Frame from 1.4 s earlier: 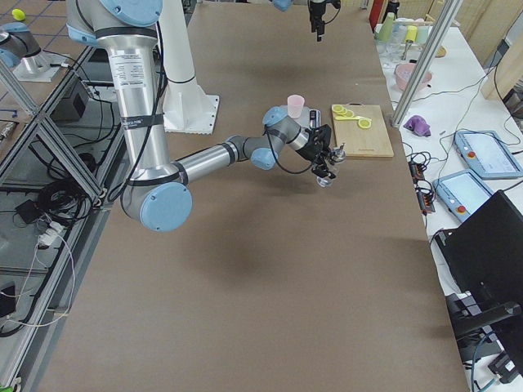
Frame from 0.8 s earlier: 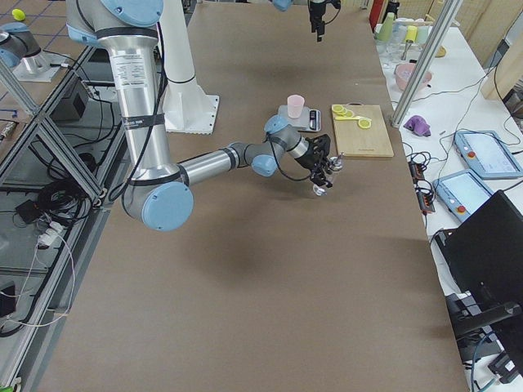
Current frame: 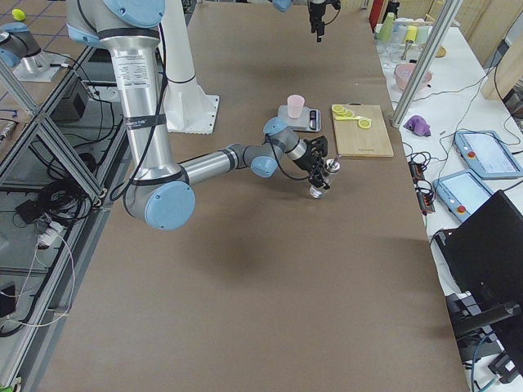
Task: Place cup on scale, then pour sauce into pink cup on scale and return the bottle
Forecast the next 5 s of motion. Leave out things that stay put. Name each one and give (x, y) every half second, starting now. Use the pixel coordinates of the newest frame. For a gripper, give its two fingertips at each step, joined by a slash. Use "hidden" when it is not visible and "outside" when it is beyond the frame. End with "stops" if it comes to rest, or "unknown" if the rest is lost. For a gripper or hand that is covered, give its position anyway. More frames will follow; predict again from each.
robot's left gripper: (312, 35)/(317, 44) (312, 36)/(317, 44) (312, 36)/(317, 44) (312, 36)/(317, 44) (312, 36)/(317, 44) (312, 35)/(317, 44) (315, 31)/(319, 40) (322, 2)/(322, 12) outside outside outside
robot's right gripper: (328, 177)/(328, 189) (327, 175)/(327, 189) (325, 171)/(325, 187) (315, 171)/(314, 188) (297, 162)/(297, 180) (295, 154)/(293, 176) (302, 176)/(307, 199) (303, 221)/(311, 247) (292, 248)/(297, 277) (282, 253)/(283, 283) (284, 251)/(285, 281)

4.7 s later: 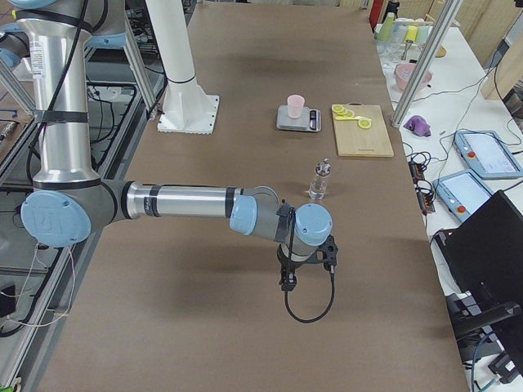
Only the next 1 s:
robot's right gripper: (282, 253)/(283, 282) (287, 248)/(288, 277) (288, 244)/(290, 274)

